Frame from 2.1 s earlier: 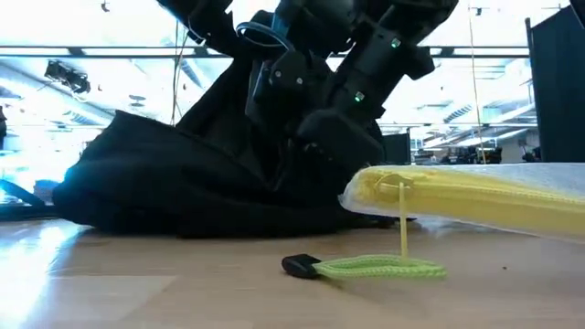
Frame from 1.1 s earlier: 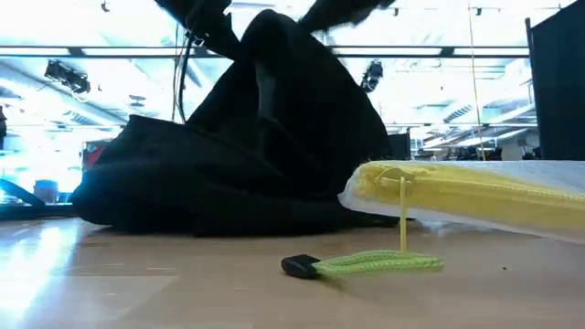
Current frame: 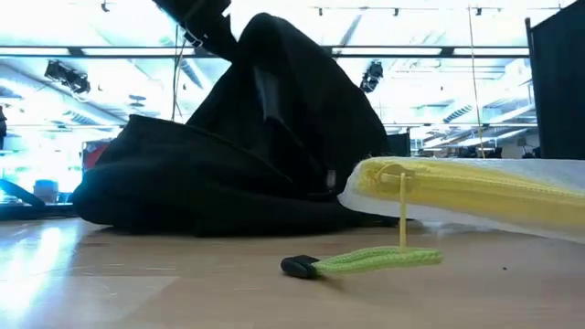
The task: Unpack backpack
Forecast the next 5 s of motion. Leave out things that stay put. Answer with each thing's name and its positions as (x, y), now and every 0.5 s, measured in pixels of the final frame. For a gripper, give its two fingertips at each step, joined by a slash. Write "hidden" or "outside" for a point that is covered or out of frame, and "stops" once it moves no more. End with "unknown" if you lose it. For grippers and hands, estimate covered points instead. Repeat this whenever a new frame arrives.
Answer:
black backpack: (254, 148) (254, 148) (254, 148) (268, 140) (282, 131) (297, 149) (299, 151) (298, 158) stops
translucent pouch with yellow zipper: (498, 195) (498, 195) (498, 195) (502, 188) (506, 181) (502, 190) stops
left gripper: (251, 69)/(255, 66) (252, 69)/(256, 66) (253, 69)/(257, 65) outside outside outside outside (245, 69)/(248, 66) (254, 100)/(258, 96) (251, 120)/(256, 116) (239, 134)/(246, 129)
right gripper: outside outside outside outside (294, 117)/(289, 110) (320, 64)/(316, 59) (330, 35)/(327, 30) (330, 70)/(326, 65) (348, 97)/(341, 90) (359, 113)/(352, 106) (367, 122)/(360, 116)

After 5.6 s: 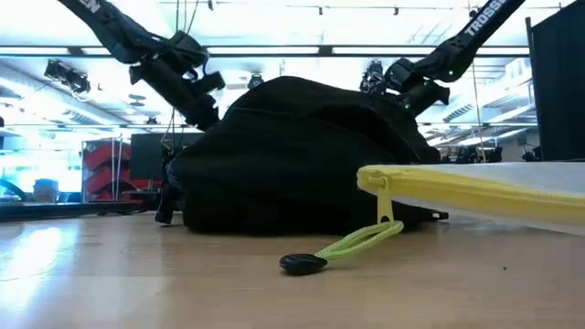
black backpack: (299, 163) (297, 163) (290, 167) (288, 157) (293, 127) (289, 106) (289, 95) (282, 117) (274, 139) (267, 161) (279, 159)
translucent pouch with yellow zipper: (501, 194) (501, 194) (502, 203) (503, 209) stops
left gripper: (225, 150)/(235, 144) (215, 159)/(238, 151) (231, 145)/(244, 139) (246, 108)/(250, 104) (247, 50)/(250, 46) (247, 13)/(250, 9) outside outside outside (236, 111)/(239, 108) (241, 111)/(245, 108)
right gripper: (377, 133)/(370, 128) (385, 157)/(370, 150) (365, 144)/(355, 139) (347, 106)/(343, 102) (346, 52)/(342, 49) (346, 24)/(343, 20) outside outside outside (333, 112)/(329, 109) (330, 94)/(327, 91)

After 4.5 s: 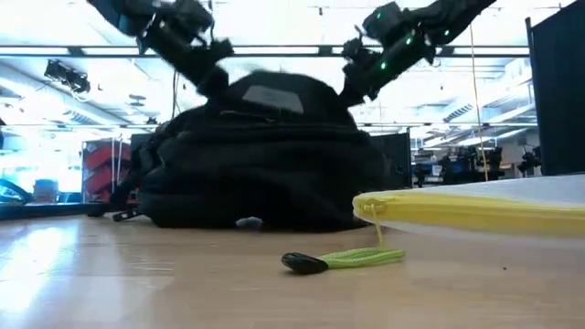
black backpack: (267, 161) (279, 159) (284, 166) (285, 172) stops
left gripper: (236, 111)/(239, 108) (241, 111)/(245, 108) (248, 99)/(251, 96) (260, 86)/(264, 83) (262, 117)/(273, 112) (257, 139)/(273, 134) (257, 145)/(271, 139) (261, 159)/(271, 151) (253, 126)/(260, 119) (229, 109)/(236, 104) (206, 153)/(222, 140)
right gripper: (333, 112)/(329, 109) (330, 94)/(327, 91) (332, 88)/(330, 86) (327, 84)/(325, 81) (323, 81)/(321, 77) (323, 82)/(321, 78) (323, 81)/(321, 78) (320, 79)/(317, 75) (319, 75)/(316, 71) stops

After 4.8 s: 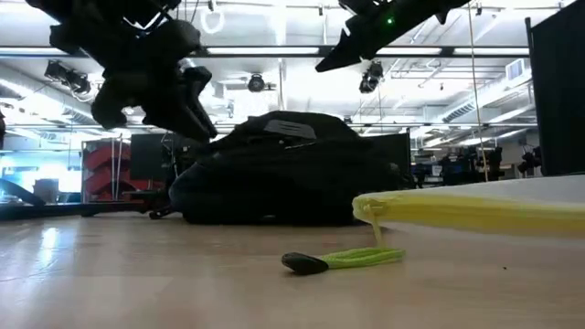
black backpack: (287, 173) (287, 173) (287, 173) (289, 173) (297, 158) (302, 156) (300, 163) stops
left gripper: (207, 143)/(217, 136) (205, 166)/(230, 146) (212, 174)/(242, 149) (229, 178)/(254, 156) (267, 132)/(273, 124) (294, 111)/(299, 106) (295, 121)/(300, 115) (288, 125)/(292, 120) (283, 128)/(288, 122) (279, 131)/(283, 125) (277, 134)/(282, 129)
right gripper: (318, 72)/(315, 69) (316, 69)/(314, 64) (315, 65)/(311, 61) (313, 58)/(308, 54) (307, 33)/(304, 27) (294, 95)/(287, 86) (309, 154)/(300, 144) (296, 144)/(289, 135) (311, 167)/(299, 157) (325, 190)/(309, 179) (325, 195)/(316, 186)

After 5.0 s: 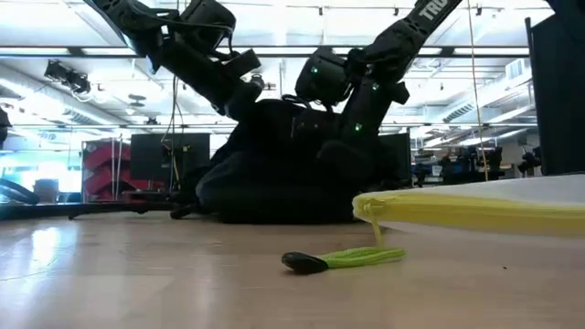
dark smartphone: hidden hidden (306, 58) (302, 144) (292, 194) (282, 226) stops
left gripper: (277, 134)/(282, 129) (276, 135)/(281, 130) (272, 141)/(277, 135) (269, 145)/(274, 140) (263, 134)/(267, 129) (248, 115)/(258, 109) (223, 82)/(249, 69) (276, 81)/(282, 72) (310, 155)/(328, 137) (324, 185)/(346, 164) (322, 186)/(344, 167)
right gripper: (325, 195)/(316, 186) (323, 167)/(317, 156) (285, 86)/(294, 60) (281, 173)/(288, 147) (276, 160)/(277, 143) (274, 126)/(269, 118) (290, 94)/(286, 87) (356, 40)/(351, 30) (494, 132)/(483, 118) outside outside

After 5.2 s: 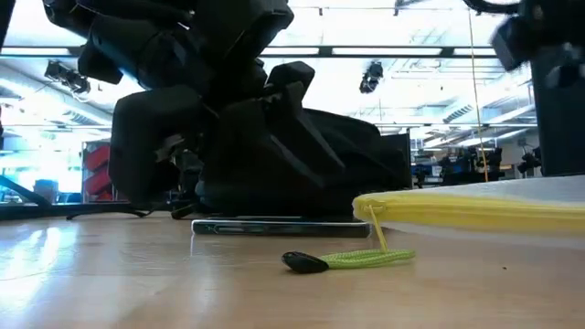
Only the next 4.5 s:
right gripper: outside (559, 205)/(547, 197) (521, 193)/(512, 185) (503, 192)/(495, 183) (495, 198)/(486, 189) (464, 192)/(455, 181) (480, 196)/(472, 188) (461, 198)/(452, 189) (516, 212)/(506, 204) (565, 214)/(554, 206)

